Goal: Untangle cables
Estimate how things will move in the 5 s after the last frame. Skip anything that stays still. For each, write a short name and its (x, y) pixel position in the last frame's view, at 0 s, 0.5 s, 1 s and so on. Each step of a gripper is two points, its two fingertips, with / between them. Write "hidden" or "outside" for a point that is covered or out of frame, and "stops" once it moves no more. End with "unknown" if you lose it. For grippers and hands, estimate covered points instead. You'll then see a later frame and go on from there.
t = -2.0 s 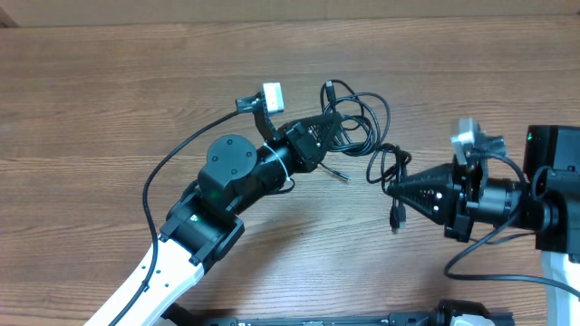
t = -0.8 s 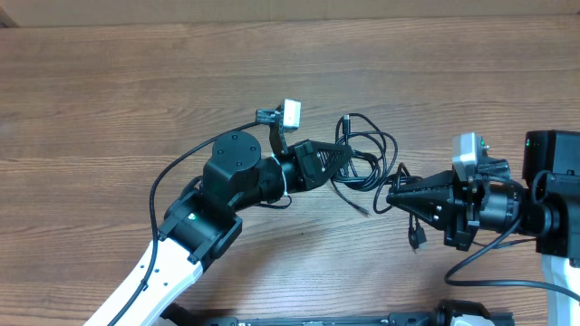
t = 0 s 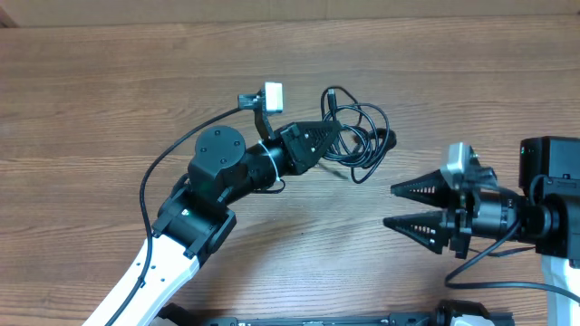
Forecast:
long coiled black cable: (353, 135) (359, 139) (358, 137) (360, 138) (364, 133) (354, 133) (348, 141) (356, 159) (355, 162) (333, 158) (332, 166)
short black USB cable: (373, 149) (372, 162) (382, 158) (386, 158) (378, 161) (372, 177) (373, 178) (372, 189) (368, 179) (355, 184) (345, 199)
robot's left gripper: (338, 126)/(339, 126) (342, 129)/(343, 129) (341, 125)/(341, 125) (345, 125)/(345, 125) (349, 123)/(349, 123) (340, 122)/(340, 122) (330, 131)/(331, 131) (348, 155)/(348, 155) (348, 161)/(349, 162) (320, 154)/(320, 154) (321, 160)/(321, 160)
robot's right gripper: (387, 220)/(391, 192) (385, 210)/(399, 166) (385, 195)/(403, 163) (386, 194)/(399, 159) (358, 204)/(363, 165) (354, 186)/(355, 180) (353, 177)/(352, 173) (353, 175)/(352, 171) (354, 135)/(354, 133) (374, 119)/(376, 117) (378, 133)/(392, 127)

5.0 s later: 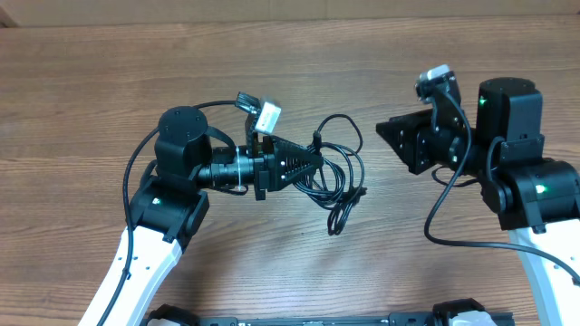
long coiled black cable: (332, 167) (330, 156) (332, 148) (339, 143) (349, 142) (349, 124) (353, 131) (348, 132) (324, 123) (328, 141) (329, 150)
short black USB cable: (345, 200) (338, 182) (336, 170) (340, 164) (348, 162) (350, 149) (357, 143) (364, 146) (369, 143) stops
robot's left gripper: (321, 160)/(321, 160) (318, 149)/(319, 149) (320, 137)/(320, 138) (326, 139)/(326, 140) (331, 130)/(331, 130) (332, 118)/(333, 119) (339, 125)/(339, 126) (335, 122)/(335, 122) (308, 115)/(308, 115) (320, 143)/(320, 144) (319, 146)/(319, 146)
robot's right gripper: (379, 130)/(390, 125) (354, 170)/(386, 161) (349, 169)/(371, 167) (357, 149)/(379, 160) (360, 156)/(376, 165) (348, 167)/(365, 172) (349, 148)/(371, 149) (361, 147)/(361, 147) (366, 129)/(366, 129) (367, 116)/(367, 116) (373, 113)/(373, 113)

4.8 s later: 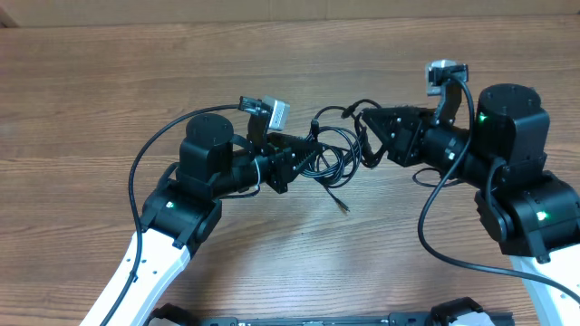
long coiled black cable: (332, 154) (324, 142) (310, 142) (318, 145) (326, 147) (333, 149) (328, 141) (331, 124) (340, 126) (347, 130) (349, 135)
short black USB cable: (366, 138) (372, 142) (372, 152) (368, 162) (365, 173) (362, 183) (353, 168) (359, 152) (364, 153) (369, 152) (374, 148)
robot's left gripper: (319, 147)/(320, 147) (306, 133)/(307, 133) (292, 140)/(292, 140) (303, 134)/(303, 134) (320, 149)/(320, 149) (322, 144)/(323, 144) (314, 134)/(315, 134) (321, 117)/(321, 117) (331, 126)/(332, 126) (334, 125)/(334, 126) (337, 130)/(337, 130)
robot's right gripper: (369, 114)/(369, 114) (380, 121)/(380, 121) (390, 136)/(390, 136) (408, 145)/(408, 145) (398, 153)/(399, 153) (381, 144)/(413, 168) (380, 136)/(418, 162) (373, 162)/(409, 158) (361, 168)/(390, 155) (357, 172)/(379, 158) (369, 162)/(387, 155)

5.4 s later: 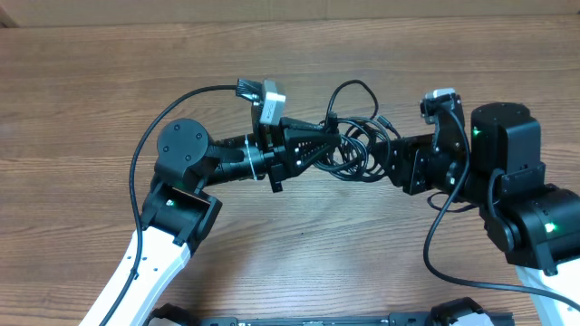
long coiled black cable: (350, 142) (351, 145) (343, 145) (345, 147) (350, 156) (350, 158) (349, 160) (343, 154) (337, 148) (332, 143) (330, 140)
short black USB cable: (377, 150) (380, 159) (383, 156) (386, 158) (384, 156) (379, 151) (378, 152) (369, 164) (360, 176) (353, 184) (351, 178)
robot's left gripper: (340, 139)/(340, 139) (340, 141)/(340, 141) (327, 133)/(327, 133) (329, 137)/(329, 137) (342, 149)/(342, 149) (341, 151)/(341, 151) (340, 154)/(340, 154) (325, 139)/(325, 139) (319, 134)/(319, 134) (318, 134)/(319, 134) (313, 128)/(313, 128)
robot's right gripper: (375, 147)/(392, 144) (380, 148)/(380, 148) (389, 146)/(389, 146) (392, 133)/(392, 133) (384, 130)/(384, 130) (375, 123)/(375, 123) (389, 115)/(389, 115) (410, 140)/(429, 146) (406, 144)/(449, 159) (369, 164)/(408, 155) (346, 166)/(370, 161)

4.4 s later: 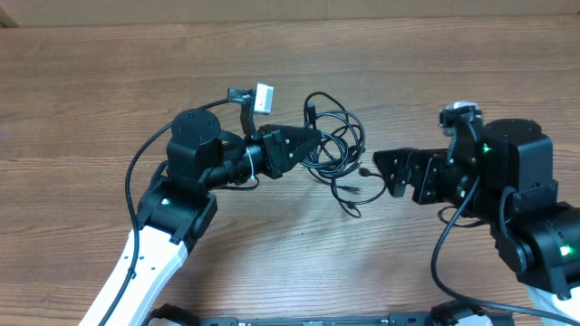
long coiled black cable: (333, 143) (330, 141) (328, 138) (328, 138) (334, 142) (341, 146) (332, 159) (323, 173) (317, 187) (313, 200) (310, 214)
short black USB cable: (353, 186) (352, 179) (350, 172) (350, 169) (356, 177) (362, 186) (358, 194) (353, 201) (347, 208) (340, 214) (332, 221)
robot's left gripper: (319, 134)/(319, 134) (314, 128)/(314, 128) (312, 129)/(313, 129) (315, 133)/(318, 128) (284, 128)/(312, 129) (284, 143)/(311, 188) (307, 164)/(315, 209) (313, 181)/(315, 199) (317, 191)/(319, 203) (316, 200)/(316, 200) (316, 182)/(316, 183)
robot's right gripper: (377, 158)/(419, 155) (351, 170)/(378, 163) (335, 153)/(352, 153) (336, 155)/(336, 155) (348, 154)/(348, 154) (347, 166)/(347, 166) (344, 185)/(344, 185) (331, 195)/(331, 195) (331, 195)/(331, 195) (328, 197)/(331, 197) (315, 198)/(340, 193)

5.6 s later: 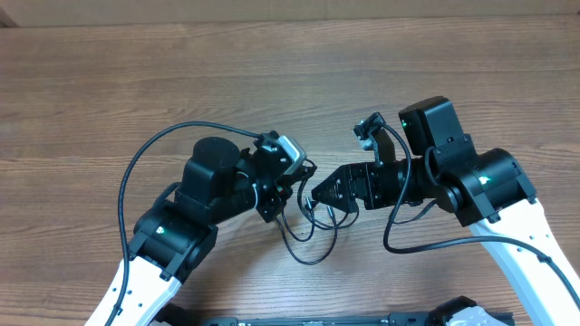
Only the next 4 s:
long coiled black cable: (304, 213) (299, 205) (303, 197) (302, 197) (300, 197) (300, 198) (325, 196) (329, 193) (330, 193)
short black USB cable: (325, 205) (317, 193) (327, 190) (328, 196) (327, 198) (324, 195) (349, 190) (349, 187) (353, 194)
robot's left gripper: (303, 167)/(303, 168) (292, 152)/(292, 152) (308, 156)/(308, 156) (316, 153)/(316, 153) (322, 159)/(322, 159) (324, 161)/(325, 162) (290, 138)/(314, 174) (311, 169)/(330, 212) (303, 171)/(313, 185)
robot's right gripper: (317, 195)/(344, 191) (317, 186)/(351, 187) (328, 160)/(342, 171) (323, 151)/(335, 168) (318, 155)/(325, 165) (316, 166)/(316, 166) (333, 164)/(333, 164) (332, 158)/(332, 158) (329, 161)/(329, 161)

